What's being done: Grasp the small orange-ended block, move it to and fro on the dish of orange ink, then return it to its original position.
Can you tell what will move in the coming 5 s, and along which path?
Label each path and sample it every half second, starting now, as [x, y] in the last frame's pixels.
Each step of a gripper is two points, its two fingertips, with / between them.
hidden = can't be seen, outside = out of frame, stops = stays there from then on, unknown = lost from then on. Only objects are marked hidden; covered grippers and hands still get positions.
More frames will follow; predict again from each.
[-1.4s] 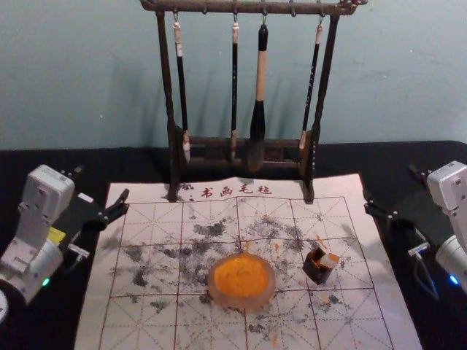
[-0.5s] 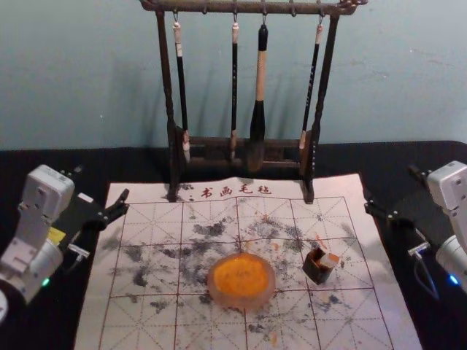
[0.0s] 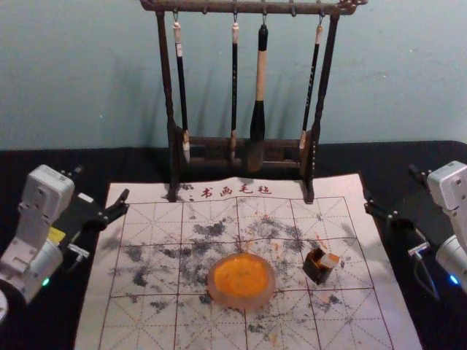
robot's right gripper: [368, 190]/[410, 167] [368, 188]/[410, 165] [370, 202]/[410, 171] [360, 249]/[393, 208] [344, 278]/[371, 234] [336, 278]/[361, 237] [329, 279]/[353, 239] [326, 275]/[349, 237] [324, 274]/[347, 236] [324, 274]/[347, 236] [326, 269]/[344, 241]

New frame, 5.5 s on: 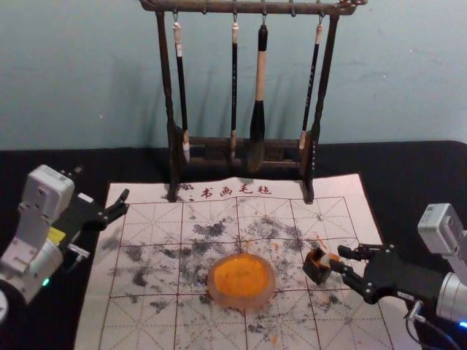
small orange-ended block: [324, 263] [324, 262] [324, 262] [326, 253] [329, 244] [308, 241] [284, 247] [265, 262] [255, 268] [246, 269] [245, 265]
robot's right gripper: [333, 260]/[339, 249] [336, 258]/[339, 253] [336, 256]/[339, 252] [339, 248]/[341, 244] [344, 238]/[346, 233] [328, 229]/[331, 224] [291, 243]/[293, 238] [274, 258]/[276, 253] [262, 263]/[264, 257] [253, 264]/[254, 259] [252, 253]/[253, 248]

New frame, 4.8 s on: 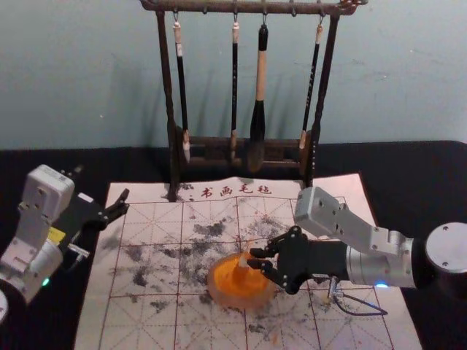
small orange-ended block: [242, 266] [250, 264] [253, 268] [246, 276] [238, 272] [240, 265] [247, 262] [246, 270] [245, 278] [245, 267] [252, 264]
robot's right gripper: [251, 259]/[252, 254] [257, 251]/[258, 246] [264, 263]/[265, 258] [252, 273]/[253, 267] [246, 266]/[247, 261] [248, 257]/[249, 252] [257, 254]/[258, 249] [261, 265]/[262, 260] [253, 271]/[254, 266] [251, 260]/[252, 254] [262, 254]/[263, 249]

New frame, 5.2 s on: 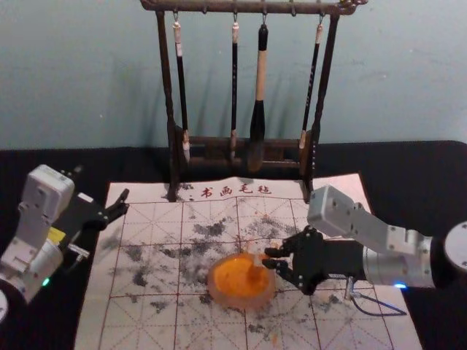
small orange-ended block: [257, 265] [251, 265] [245, 264] [243, 263] [255, 259] [277, 249] [301, 238] [318, 234] [326, 242] [332, 250] [330, 253]
robot's right gripper: [265, 259]/[267, 253] [258, 273]/[259, 268] [247, 267]/[248, 262] [252, 254]/[253, 249] [265, 254]/[266, 249] [274, 243]/[275, 238] [307, 225]/[309, 220] [337, 232]/[339, 227] [345, 241]/[347, 236] [345, 245]/[347, 241] [341, 249]/[343, 244]

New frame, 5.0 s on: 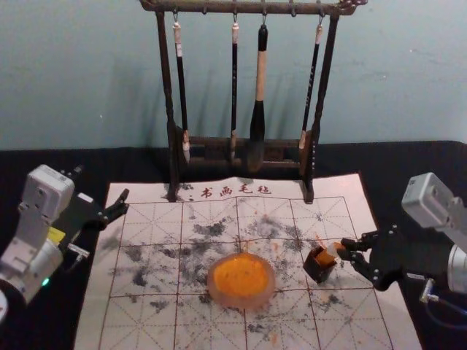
small orange-ended block: [330, 253] [325, 260] [322, 263] stops
robot's right gripper: [341, 249]/[343, 244] [334, 257]/[336, 252] [331, 261]/[333, 257] [331, 261]/[333, 256] [332, 261]/[334, 257] [327, 269]/[334, 250] [323, 278]/[338, 240] [318, 265]/[339, 221] [356, 196]/[398, 165] [382, 222]/[428, 201] [381, 222]/[427, 201]

